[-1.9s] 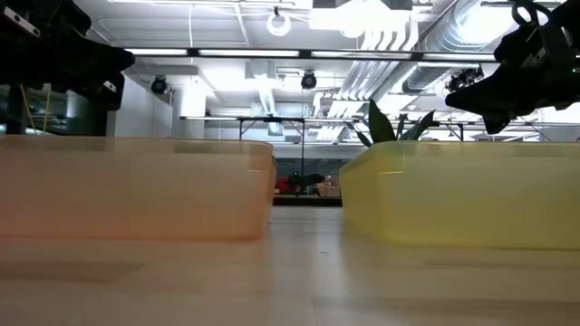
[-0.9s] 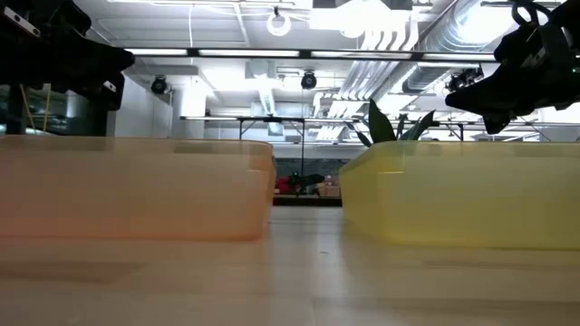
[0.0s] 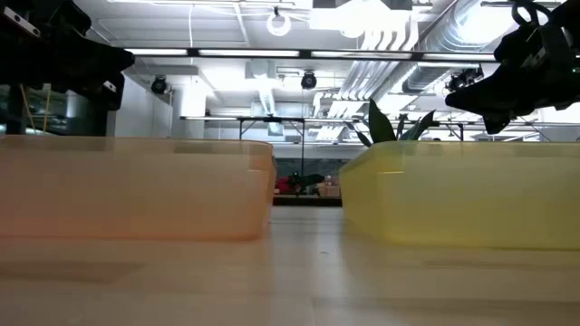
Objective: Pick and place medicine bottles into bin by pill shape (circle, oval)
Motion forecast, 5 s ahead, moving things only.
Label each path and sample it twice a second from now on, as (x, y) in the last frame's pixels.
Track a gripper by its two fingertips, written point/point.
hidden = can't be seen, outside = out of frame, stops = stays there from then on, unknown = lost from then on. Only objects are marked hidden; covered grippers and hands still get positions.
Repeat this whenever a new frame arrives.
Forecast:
robot's right gripper: (446, 100)/(446, 101) (446, 100)/(446, 101) (446, 100)/(446, 101) (444, 14)/(443, 17) (398, 119)/(410, 123) (390, 162)/(406, 163) (387, 175)/(403, 176) (388, 177)/(404, 178) (408, 151)/(425, 151) (416, 163)/(434, 163) (419, 163)/(438, 162)

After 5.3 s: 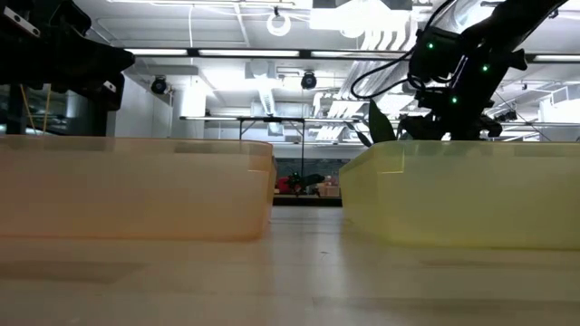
robot's right gripper: (420, 166)/(441, 165) (416, 169)/(441, 169) (419, 184)/(443, 183) (423, 184)/(440, 183) (413, 152)/(427, 151) (418, 93)/(419, 105) (425, 154)/(427, 152) (401, 164)/(406, 163) (375, 151)/(384, 155) (367, 160)/(376, 163) (358, 173)/(366, 173)

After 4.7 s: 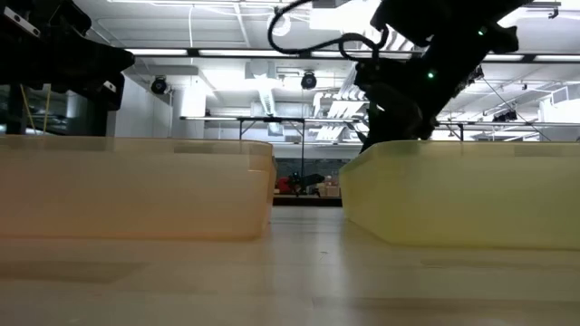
robot's right gripper: (356, 169)/(365, 170) (357, 173)/(366, 172) (359, 163)/(370, 160) (384, 119)/(387, 112) (391, 149)/(395, 146) (400, 177)/(391, 174) (405, 198)/(390, 193) (402, 205)/(388, 199) (396, 204)/(387, 199) (389, 183)/(382, 179) (370, 101)/(365, 111)

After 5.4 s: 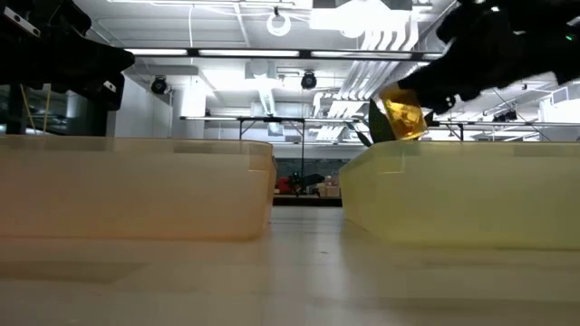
robot's right gripper: (399, 85)/(393, 98) (410, 125)/(407, 133) (401, 155)/(400, 161) (403, 164)/(402, 168) (404, 165)/(402, 169) (405, 168)/(403, 171) (406, 168)/(403, 172) (407, 167)/(403, 172) (411, 97)/(398, 108) (425, 4)/(423, 22) outside/(422, 19)

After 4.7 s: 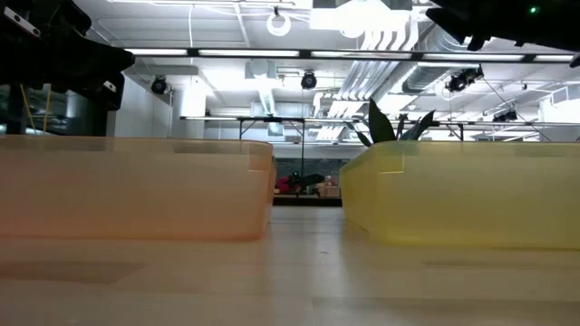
robot's left gripper: (137, 59)/(137, 59) (137, 33)/(137, 33) (175, 45)/(175, 44) (213, 88)/(214, 88) (210, 144)/(224, 142) (210, 162)/(229, 157) (207, 166)/(224, 163) (206, 177)/(223, 176) (203, 179)/(219, 178) (208, 170)/(219, 170) (213, 116)/(223, 111)
robot's right gripper: outside/(427, 12) (413, 13)/(414, 30) (406, 24)/(409, 41) (406, 24)/(409, 41) (406, 24)/(409, 41) (405, 26)/(408, 42) stops

